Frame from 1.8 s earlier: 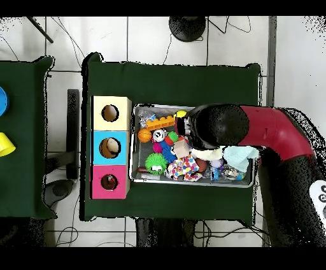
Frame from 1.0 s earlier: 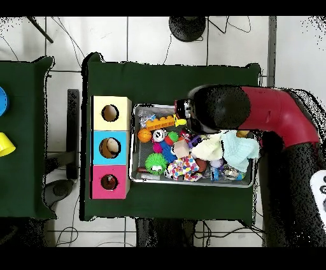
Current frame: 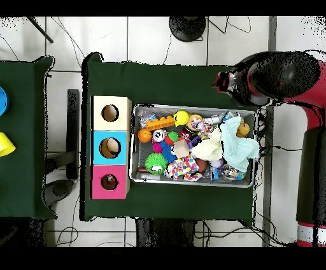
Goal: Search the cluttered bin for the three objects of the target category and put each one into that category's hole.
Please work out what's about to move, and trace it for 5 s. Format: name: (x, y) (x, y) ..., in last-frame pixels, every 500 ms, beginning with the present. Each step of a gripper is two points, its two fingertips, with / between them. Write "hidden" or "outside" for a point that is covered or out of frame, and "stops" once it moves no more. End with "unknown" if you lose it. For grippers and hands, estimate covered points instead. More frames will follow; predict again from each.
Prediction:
gripper: (224, 84)/(236, 85) (229, 83)/(241, 84) (226, 87)/(237, 88) (220, 91)/(230, 92) (217, 92)/(226, 94) (225, 92)/(235, 94) (239, 88)/(250, 90) (247, 85)/(258, 87) (250, 85)/(261, 87) (250, 81)/(262, 82) (249, 74)/(261, 76)

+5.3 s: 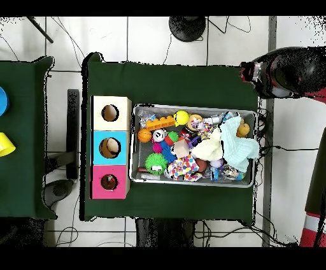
gripper: (250, 73)/(263, 74) (250, 74)/(263, 75) (245, 78)/(257, 79) (239, 81)/(251, 82) (238, 81)/(250, 82) (231, 82)/(243, 83) (224, 85)/(234, 85) (220, 87)/(231, 87) (225, 86)/(235, 87) (240, 94)/(251, 95) (247, 98)/(257, 99)

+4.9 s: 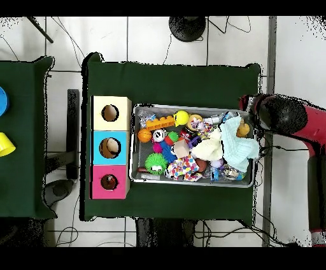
gripper: (246, 98)/(257, 99) (242, 102)/(252, 102) (235, 108)/(245, 108) (235, 108)/(245, 108) (231, 111)/(241, 111) (232, 112)/(242, 112) (236, 115)/(246, 115) (236, 118)/(246, 118) (236, 117)/(245, 117) (237, 117)/(247, 117) (241, 120)/(251, 120)

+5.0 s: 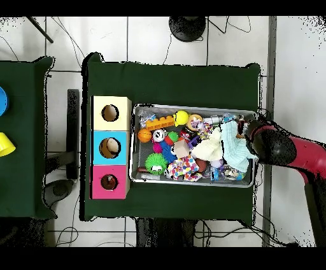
gripper: (241, 120)/(251, 120) (238, 124)/(248, 124) (234, 127)/(244, 127) (235, 129)/(244, 129) (243, 133)/(253, 134) (239, 132)/(248, 133) (229, 129)/(238, 129) (229, 128)/(238, 128) (234, 128)/(243, 129) (237, 127)/(246, 128) (236, 128)/(246, 129)

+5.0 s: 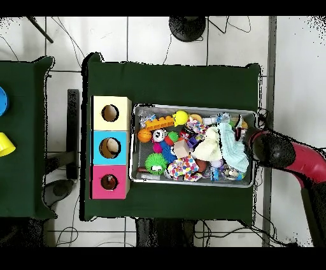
gripper: (236, 128)/(246, 129) (235, 126)/(244, 127) (236, 127)/(245, 128) (243, 124)/(252, 125) (249, 120)/(259, 121) (250, 118)/(259, 119) (252, 116)/(262, 118) (262, 112)/(272, 113) (266, 108)/(277, 109) (263, 106)/(274, 106) (259, 106)/(270, 107)

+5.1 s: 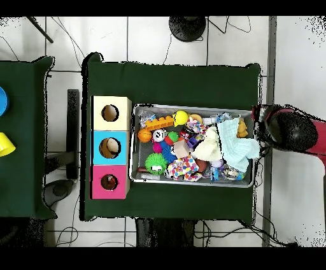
gripper: (259, 106)/(270, 107) (257, 106)/(269, 106) (255, 107)/(266, 107) (249, 104)/(261, 104) (238, 101)/(250, 100) (235, 103)/(247, 103) (232, 106)/(243, 106) (231, 107)/(242, 107) (238, 112)/(249, 112) (245, 116)/(255, 118) (244, 115)/(254, 119)

